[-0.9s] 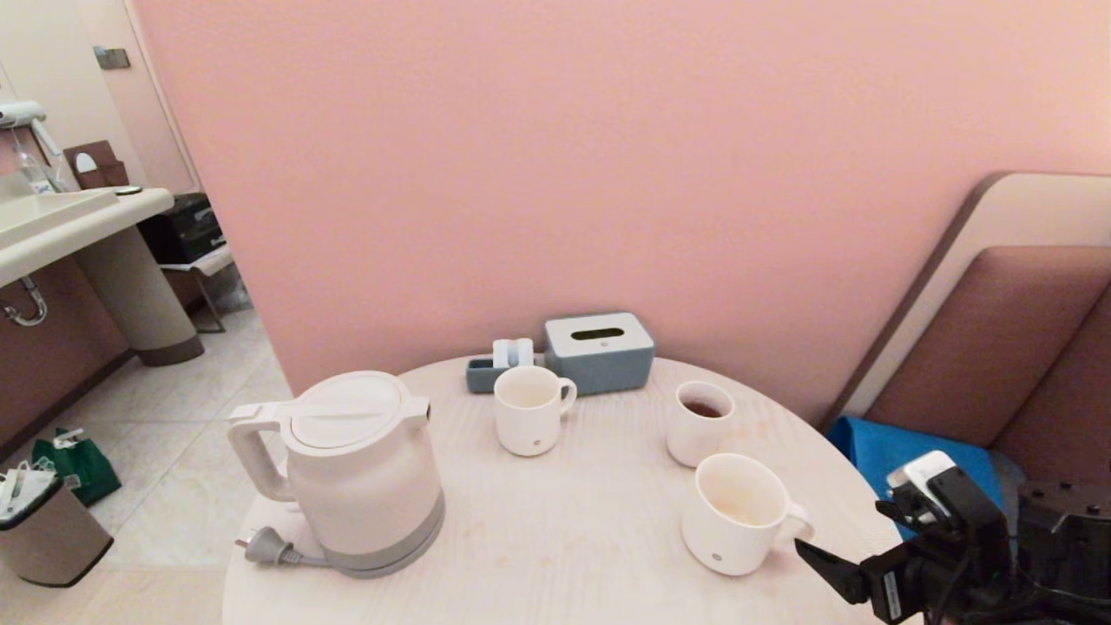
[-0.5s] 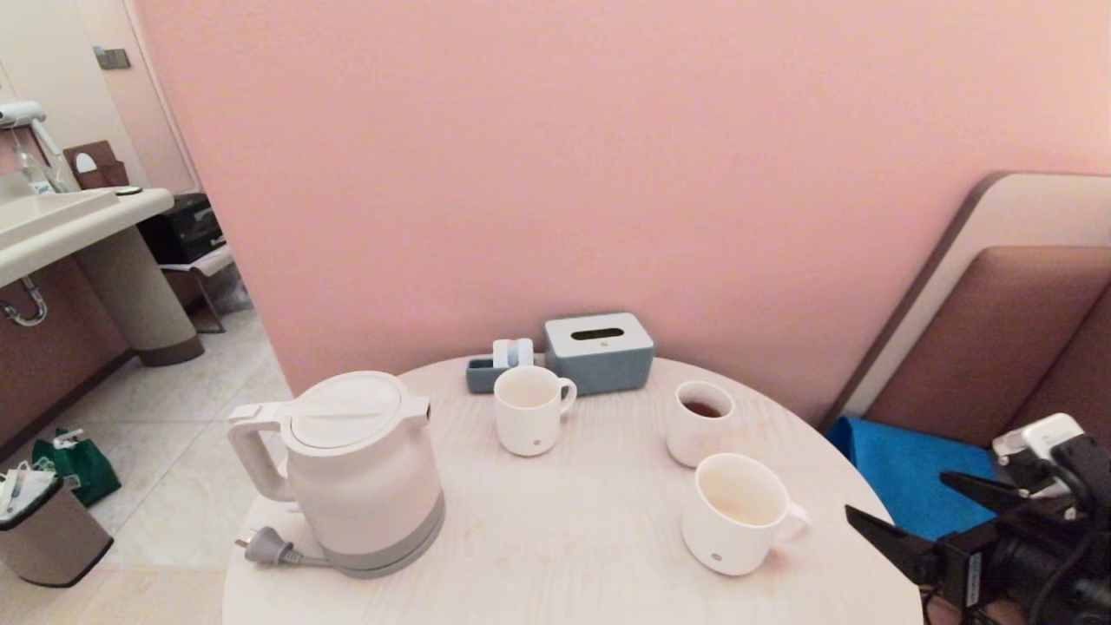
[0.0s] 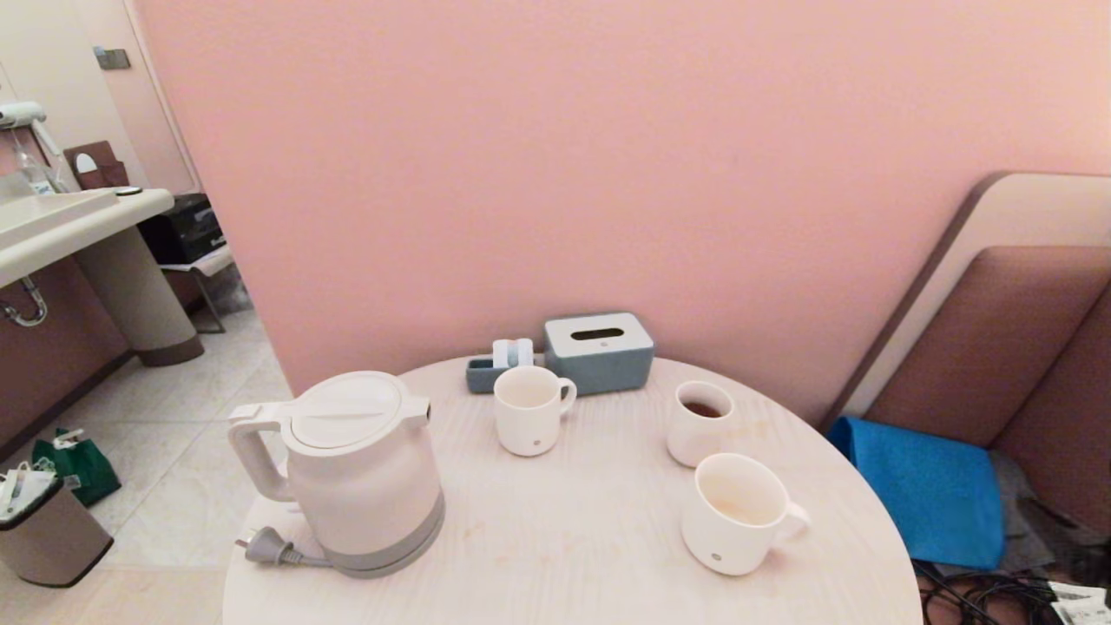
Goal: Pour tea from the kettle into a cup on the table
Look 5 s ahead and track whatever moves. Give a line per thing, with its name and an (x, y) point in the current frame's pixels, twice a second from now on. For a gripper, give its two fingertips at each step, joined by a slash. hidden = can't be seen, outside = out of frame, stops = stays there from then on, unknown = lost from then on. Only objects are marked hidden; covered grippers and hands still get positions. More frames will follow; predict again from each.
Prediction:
robot's right gripper: (1021, 486)/outside outside outside outside outside outside outside outside outside stops

